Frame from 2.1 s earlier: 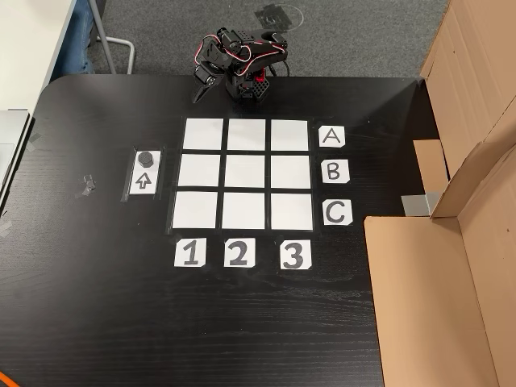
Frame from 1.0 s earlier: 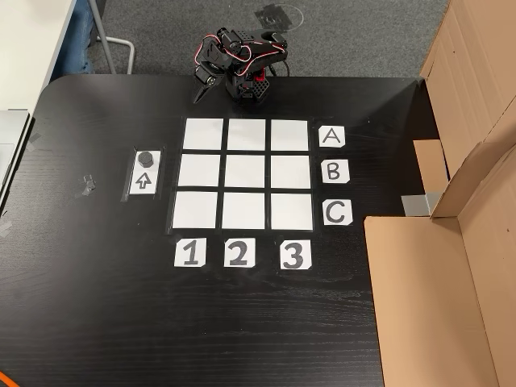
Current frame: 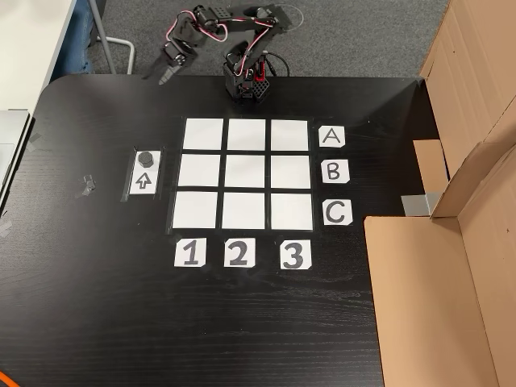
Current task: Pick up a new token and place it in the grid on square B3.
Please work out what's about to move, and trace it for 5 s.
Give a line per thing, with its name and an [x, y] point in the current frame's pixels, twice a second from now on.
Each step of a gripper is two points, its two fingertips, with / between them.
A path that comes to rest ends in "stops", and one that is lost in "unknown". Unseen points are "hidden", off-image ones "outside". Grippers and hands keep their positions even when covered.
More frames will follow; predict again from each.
dark round token: [146, 159] [146, 159] [146, 159] [146, 159] [146, 159] [146, 159] [147, 158] [150, 155] [147, 145] [147, 131] [182, 151]
gripper: [152, 83]/[167, 85] [130, 89]/[149, 89] [124, 104]/[147, 97] [130, 126]/[150, 114] [142, 141]/[160, 125] [144, 150]/[163, 134] [148, 158]/[167, 142] [148, 161]/[156, 155] [140, 154]/[148, 148] [139, 137]/[147, 132] [177, 159]/[183, 152]

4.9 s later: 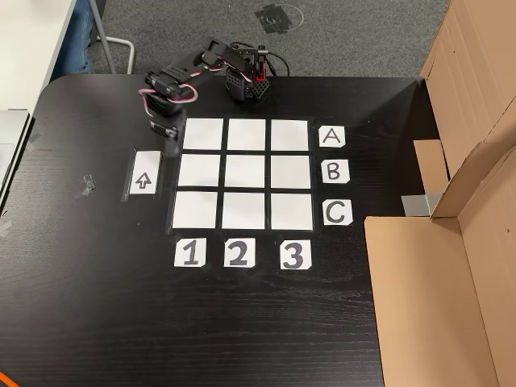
dark round token: [172, 148] [221, 165] [263, 168] [286, 168] [289, 173] [290, 173] [293, 183] stops
gripper: [168, 154]/[174, 147] [221, 172]/[224, 163] [264, 174]/[264, 165] [289, 174]/[287, 165] [291, 177]/[289, 168] [294, 178]/[290, 162] [294, 177]/[288, 151] [293, 173]/[286, 148] [273, 174]/[269, 150] [224, 165]/[229, 145] [161, 138]/[179, 122]

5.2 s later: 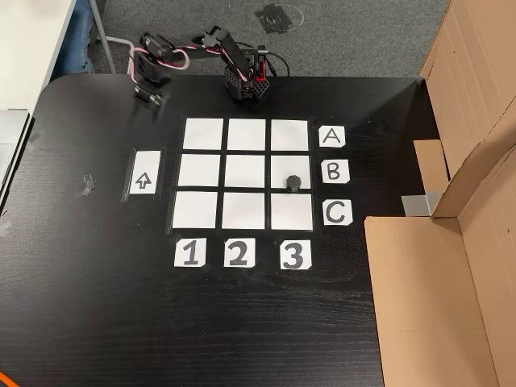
gripper: [146, 126]/[167, 111] [139, 99]/[163, 91] [169, 97]/[189, 91] [183, 106]/[201, 98] [185, 106]/[189, 104] [184, 98]/[184, 98] stops

